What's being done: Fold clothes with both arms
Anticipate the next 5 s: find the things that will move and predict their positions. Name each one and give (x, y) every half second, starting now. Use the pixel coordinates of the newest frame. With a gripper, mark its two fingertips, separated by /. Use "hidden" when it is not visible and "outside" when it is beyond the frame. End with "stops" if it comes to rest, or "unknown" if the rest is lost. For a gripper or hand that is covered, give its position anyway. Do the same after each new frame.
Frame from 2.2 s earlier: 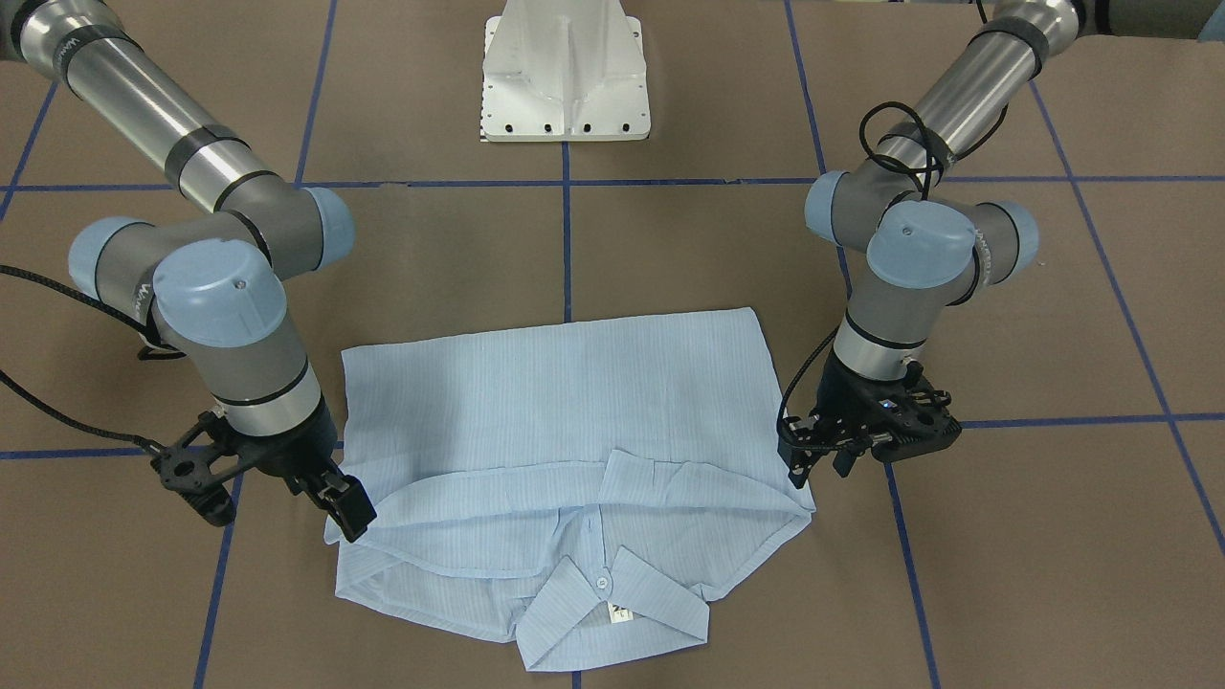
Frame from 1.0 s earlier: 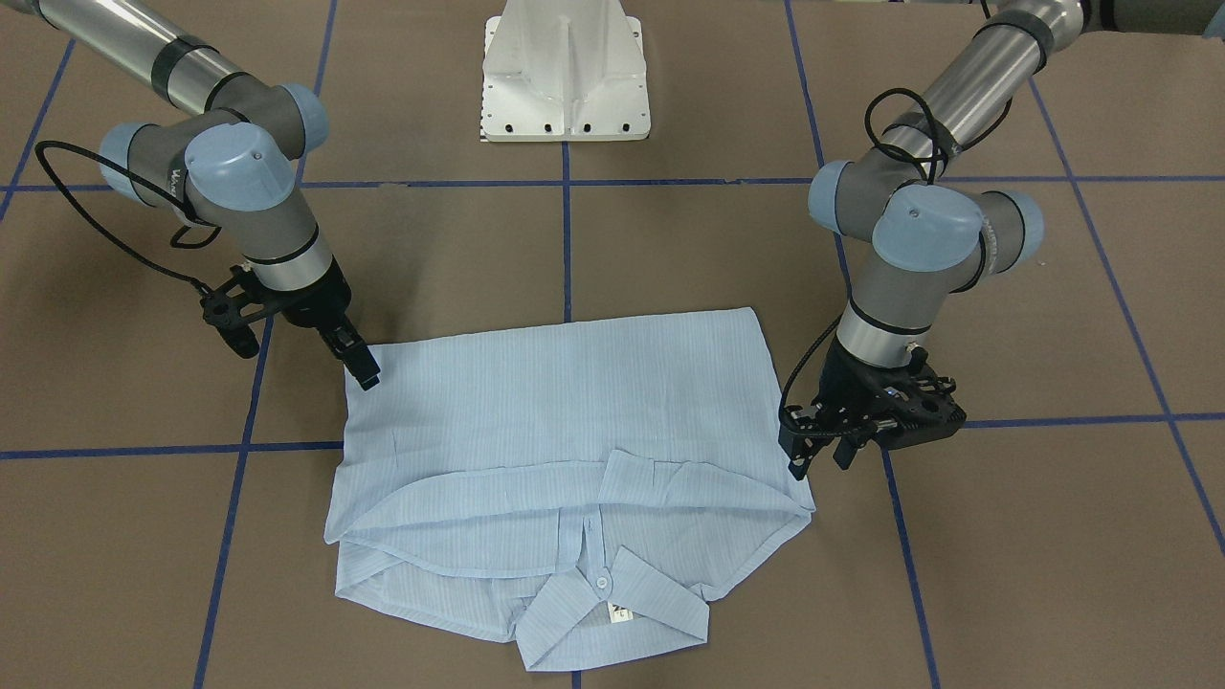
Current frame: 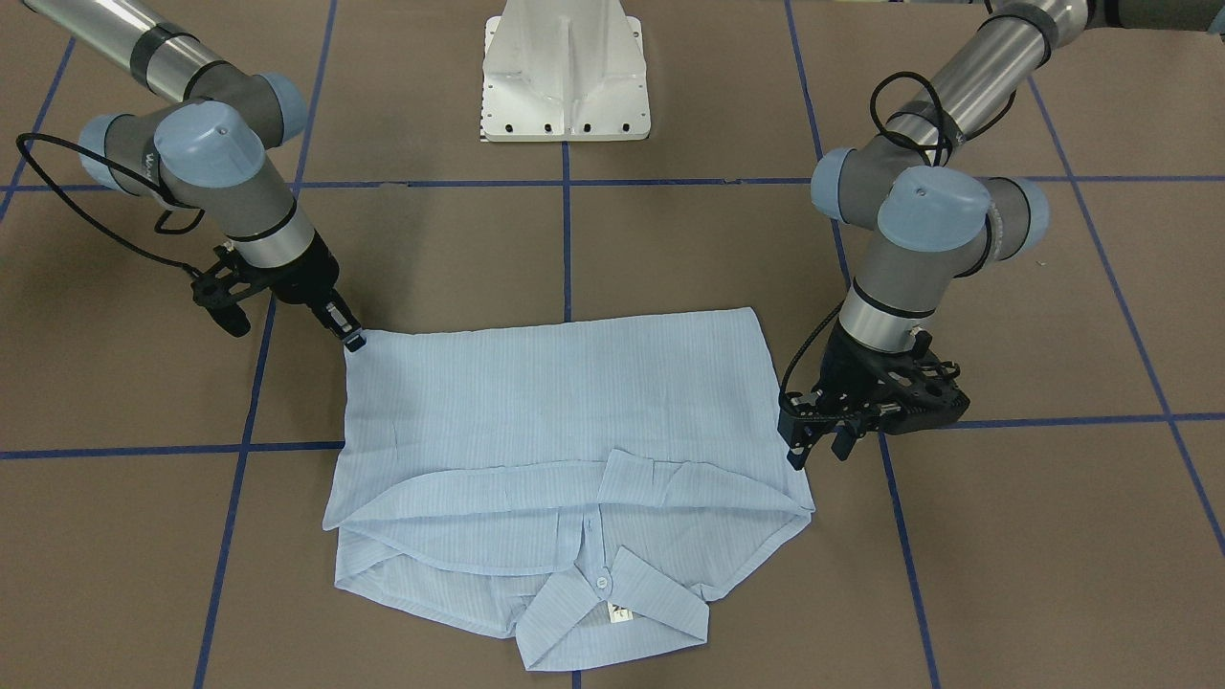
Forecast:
light blue shirt: (565, 471) (528, 409) (498, 346) (485, 296) (488, 293) (490, 291) (490, 291) (490, 291) (490, 291) (513, 316) (537, 343)
robot's left gripper: (837, 457)/(795, 466) (817, 438)/(776, 445) (761, 371)/(720, 377) (723, 335)/(683, 339) (700, 300)/(661, 308) (702, 274)/(667, 291) (700, 260)/(666, 280) (703, 266)/(674, 284) (705, 283)/(696, 289) (723, 309)/(722, 310) (751, 411)/(750, 412)
robot's right gripper: (357, 349)/(357, 348) (355, 251)/(355, 251) (400, 125)/(400, 124) (402, 81)/(401, 80) (396, 70)/(371, 54) (385, 150)/(348, 120) (386, 293)/(356, 257) (386, 314)/(355, 277) (379, 327)/(346, 290) stops

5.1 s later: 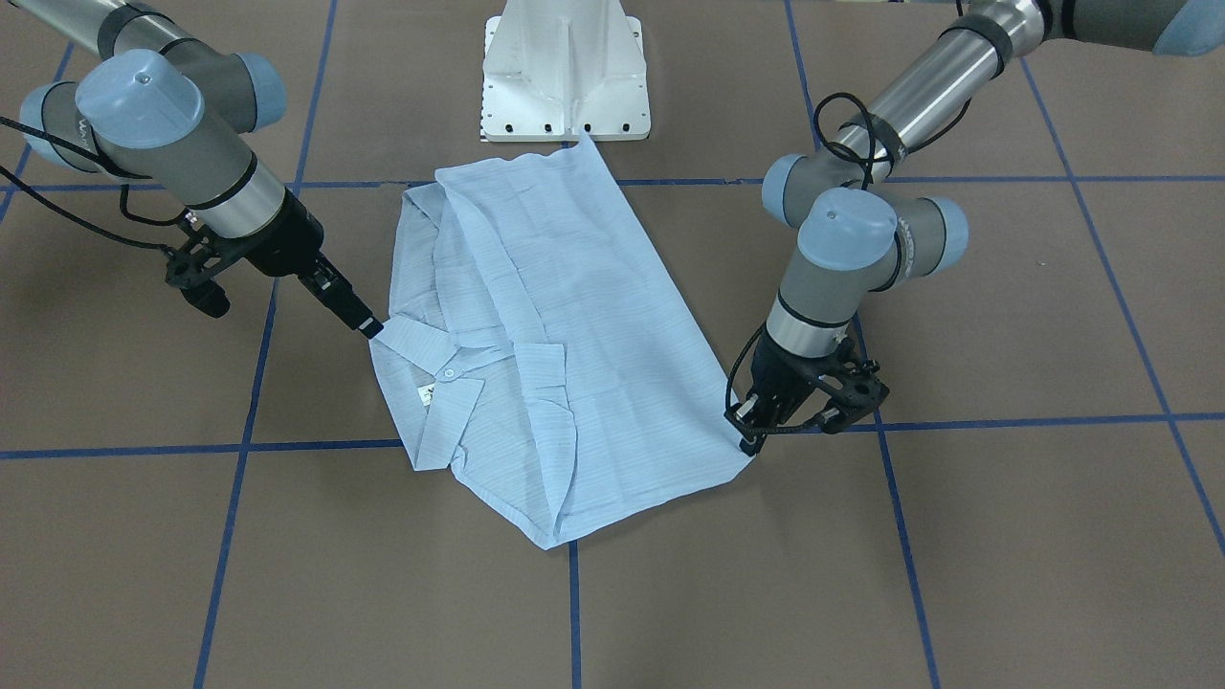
light blue shirt: (544, 350) (552, 368) (557, 377) stops
robot's left gripper: (749, 447)/(748, 448) (717, 526)/(716, 526) (715, 518)/(691, 530) (739, 490)/(707, 504) (770, 489)/(739, 504) (778, 487)/(748, 501) (785, 485)/(754, 500) (788, 474)/(758, 488) (793, 462)/(763, 475) stops
robot's right gripper: (376, 332)/(343, 296) (386, 330)/(353, 295) (456, 314)/(412, 291) (535, 264)/(476, 257) (541, 239)/(479, 243) (523, 234)/(464, 241) (464, 250)/(402, 257) (392, 249)/(326, 255) (413, 240)/(346, 239) (468, 208)/(408, 197) (509, 185)/(464, 163)

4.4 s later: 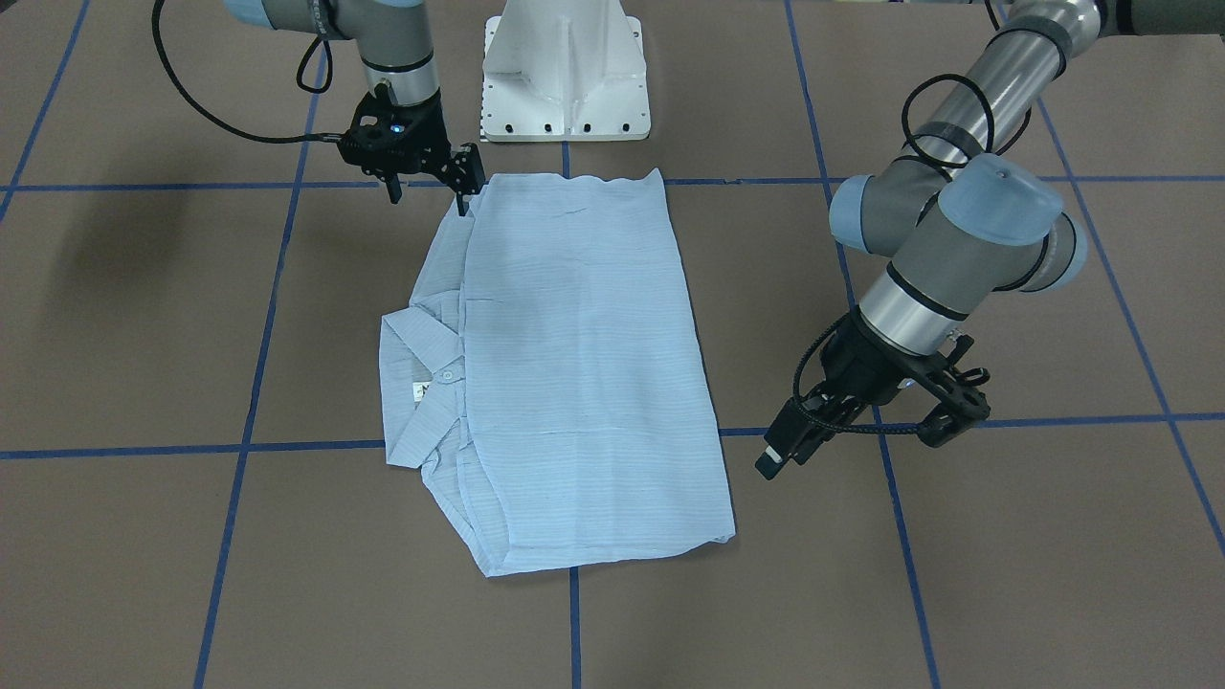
robot's left gripper: (793, 461)/(763, 473) (795, 460)/(766, 473) (796, 461)/(766, 474) (796, 461)/(767, 474) (796, 461)/(767, 474) (795, 460)/(765, 473) (794, 458)/(764, 471) (794, 455)/(764, 468) (793, 452)/(762, 464) (787, 395)/(758, 406) (697, 252)/(671, 262)
robot's right gripper: (463, 213)/(402, 202) (506, 185)/(458, 164) (516, 182)/(481, 156) (514, 181)/(482, 151) (508, 188)/(476, 158) (500, 204)/(470, 173) (504, 209)/(474, 178) (503, 208)/(483, 186) (497, 195)/(497, 195) stops

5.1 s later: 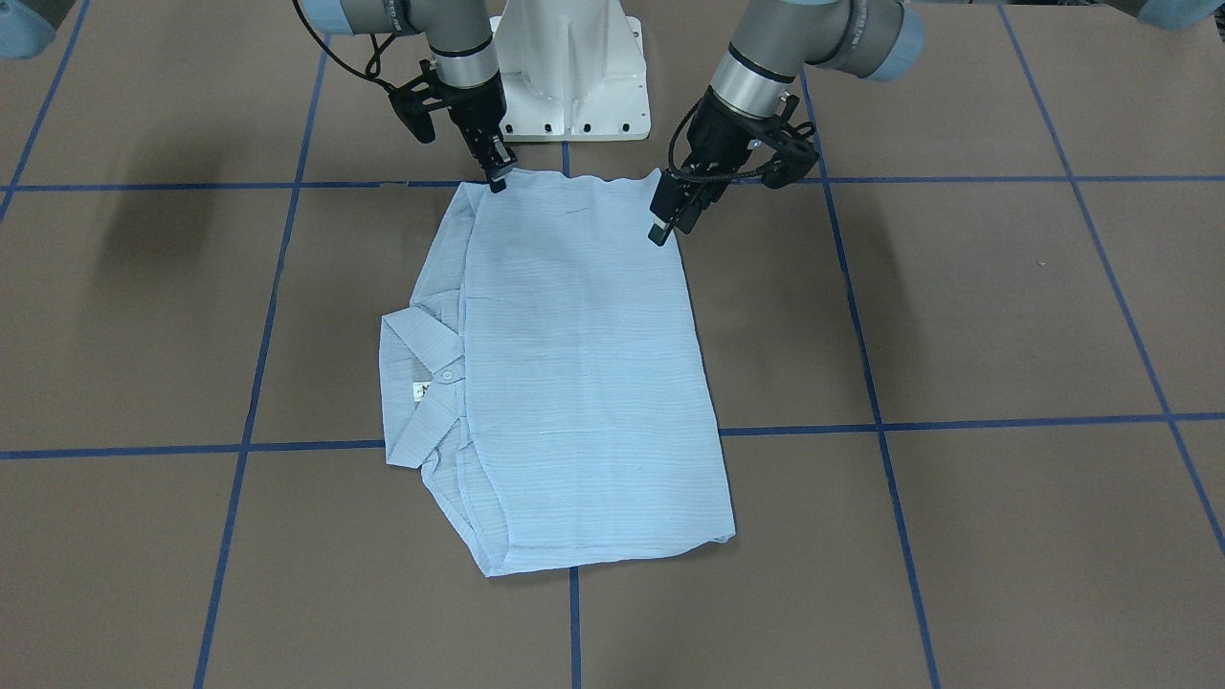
light blue shirt: (563, 377) (563, 377) (563, 377) (563, 377) (563, 377) (563, 377) (563, 376) (562, 372) (551, 320) (546, 302) (551, 336)
robot's left gripper: (681, 235)/(656, 246) (674, 223)/(650, 235) (677, 209)/(654, 222) (677, 201)/(655, 214) (670, 192)/(649, 204) (665, 185)/(645, 196) (655, 185)/(649, 189) (644, 169)/(644, 169) (640, 113)/(640, 113) (647, 110)/(646, 111) (667, 215)/(666, 215)
robot's right gripper: (498, 192)/(498, 192) (496, 194)/(496, 194) (495, 195)/(495, 195) (494, 195)/(494, 195) (494, 195)/(494, 195) (495, 195)/(495, 194) (493, 195)/(493, 195) (494, 189)/(494, 189) (484, 122)/(484, 122) (465, 127)/(465, 127) (471, 249)/(471, 249)

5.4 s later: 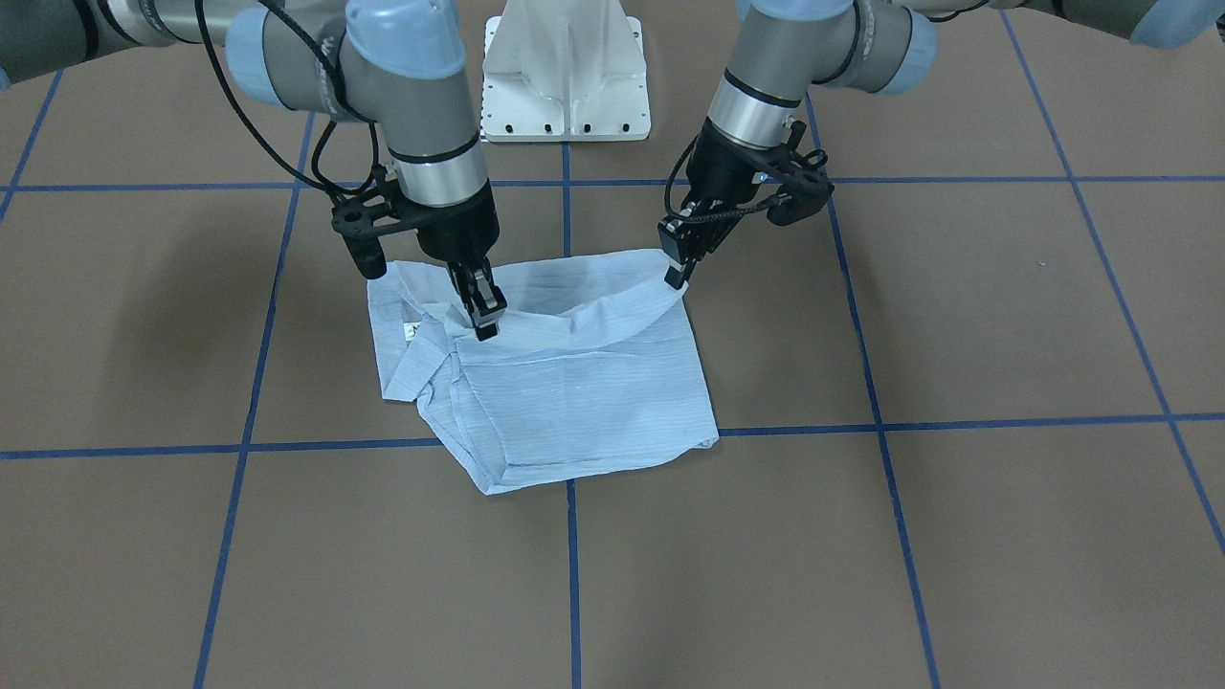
robot's left gripper: (674, 285)/(674, 285) (700, 378)/(699, 378) (709, 428)/(708, 429) (750, 438)/(717, 452) (805, 435)/(762, 442) (1020, 404)/(947, 392) outside/(1199, 353) outside/(1223, 298) outside/(1213, 284) outside/(1213, 286) outside/(1208, 288)
robot's right gripper: (486, 335)/(485, 334) (510, 430)/(510, 429) (513, 471)/(506, 460) (484, 496)/(450, 449) (345, 510)/(298, 468) (96, 494)/(30, 470) outside outside outside outside outside

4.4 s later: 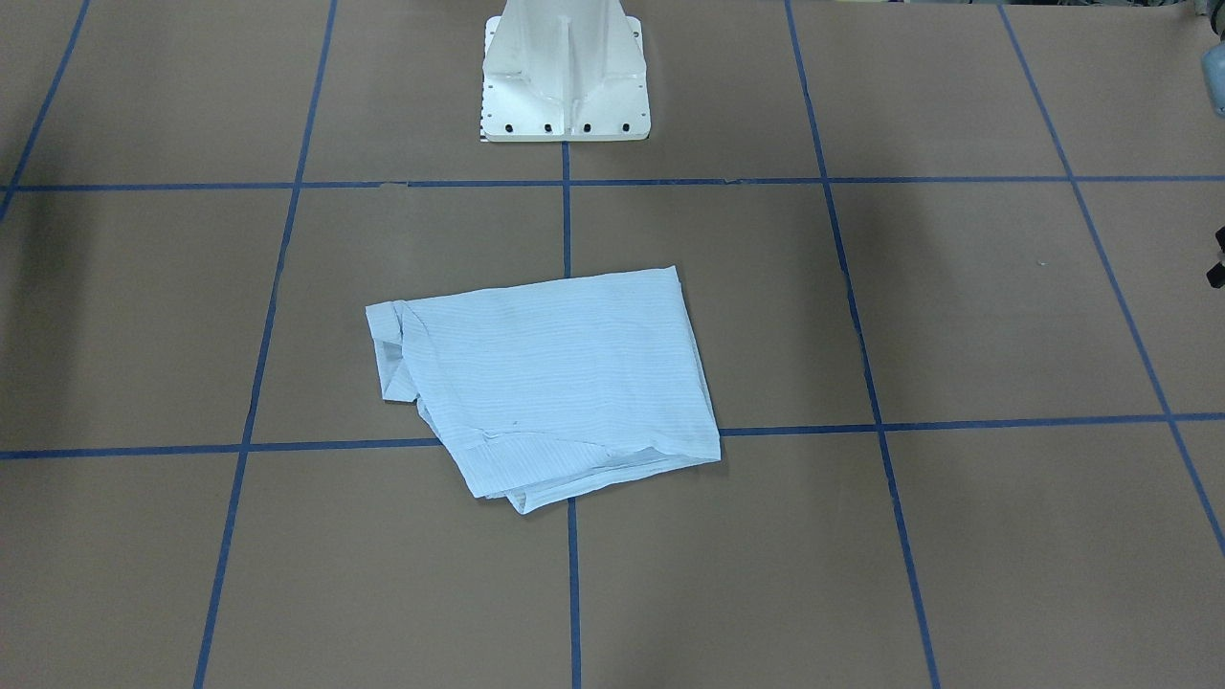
robot's left gripper: outside/(1213, 283) outside/(1210, 290) outside/(1204, 275) outside/(1204, 273) outside/(1203, 271) outside/(1203, 270) outside/(1204, 270) outside/(1205, 276) outside/(1209, 277) outside outside

